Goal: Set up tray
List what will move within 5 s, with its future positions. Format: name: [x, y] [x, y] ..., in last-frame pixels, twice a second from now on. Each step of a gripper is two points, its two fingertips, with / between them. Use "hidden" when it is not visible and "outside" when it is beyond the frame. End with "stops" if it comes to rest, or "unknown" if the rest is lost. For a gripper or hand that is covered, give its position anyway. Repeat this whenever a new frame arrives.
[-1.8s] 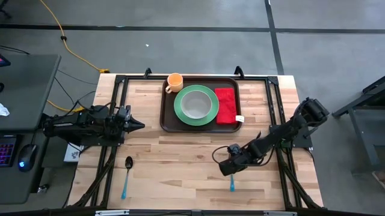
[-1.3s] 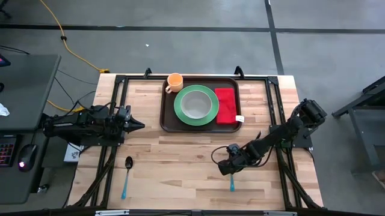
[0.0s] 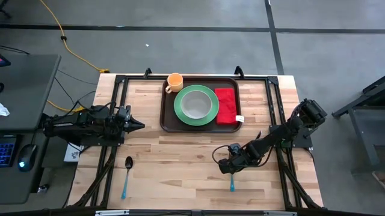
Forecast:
fork with teal handle: [232, 172] [232, 172] [233, 172] [233, 172] [234, 172] [234, 172] [231, 169] [229, 167] [233, 161] [233, 151] [232, 138]
robot's right gripper: [230, 169]/[232, 168] [230, 170]/[233, 169] [230, 170]/[233, 169] [230, 169]/[233, 168] [231, 167]/[232, 167] [231, 166]/[231, 166] [230, 165]/[230, 165] [227, 164]/[227, 164] [230, 160]/[230, 160] [232, 148]/[232, 148] [230, 136]/[230, 136]

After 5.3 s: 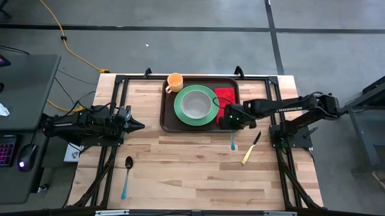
fork with teal handle: [232, 131] [232, 121] [230, 114] [229, 107] [227, 103] [225, 100] [226, 98] [228, 99] [227, 102] [225, 105] [225, 106]
robot's right gripper: [229, 129]/[229, 129] [229, 118]/[229, 118] [227, 106]/[227, 106] [226, 100]/[226, 100] [226, 99]/[226, 99] [223, 97]/[223, 97] [225, 95]/[225, 95] [226, 97]/[226, 97] [224, 100]/[224, 100] [223, 103]/[223, 103] [224, 103]/[224, 103]

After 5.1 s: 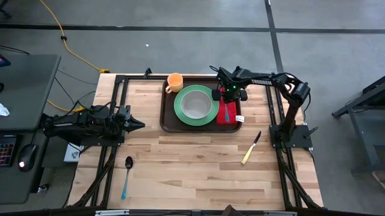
robot's right gripper: [224, 103]/[224, 103] [224, 103]/[224, 103] [224, 104]/[224, 104] [224, 104]/[224, 104] [224, 104]/[224, 104] [223, 104]/[225, 104] [221, 101]/[224, 101] [224, 96]/[227, 97] [227, 96]/[230, 96] [228, 101]/[230, 100] [229, 111]/[231, 110]

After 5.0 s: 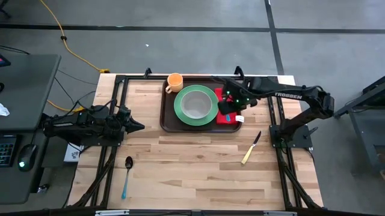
robot's left gripper: [144, 127]/[144, 128] [144, 127]/[144, 128] [144, 128]/[144, 129] [144, 128]/[144, 129] [144, 128]/[143, 130] [144, 128]/[143, 130] [144, 128]/[143, 130] [141, 136]/[141, 137] [138, 141]/[138, 142] stops
robot's right gripper: [229, 111]/[231, 110] [228, 119]/[231, 118] [236, 130]/[239, 129] [239, 139]/[243, 138] [248, 145]/[252, 144] [253, 149]/[257, 149] [252, 152]/[256, 151] [244, 155]/[248, 155] [243, 152]/[246, 152] [241, 147]/[244, 147] [239, 143]/[242, 142]

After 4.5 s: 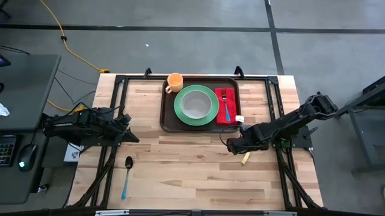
robot's left gripper: [138, 141]/[138, 142] [139, 141]/[138, 142] [139, 140]/[139, 141] [139, 139]/[139, 140] [139, 139]/[139, 140] [139, 139]/[139, 140] [140, 138]/[140, 139] [141, 136]/[141, 137] [141, 134]/[141, 135] stops
robot's right gripper: [241, 148]/[244, 148] [239, 143]/[242, 142] [232, 143]/[234, 141] [235, 147]/[238, 145] [232, 144]/[234, 142] [228, 143]/[230, 140] [232, 140]/[233, 137] [233, 136]/[234, 134] [233, 132]/[234, 129] stops

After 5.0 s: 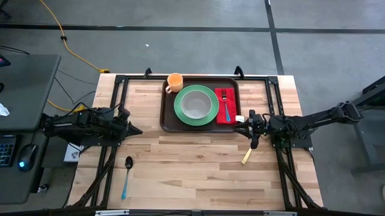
robot's left gripper: [142, 132]/[142, 133] [142, 132]/[142, 133] [142, 132]/[142, 133] [141, 132]/[142, 133] [141, 132]/[142, 133] [141, 132]/[142, 133] [142, 133]/[142, 133] [146, 137]/[146, 137] [147, 140]/[147, 140] [150, 149]/[150, 149] [149, 162]/[150, 162]

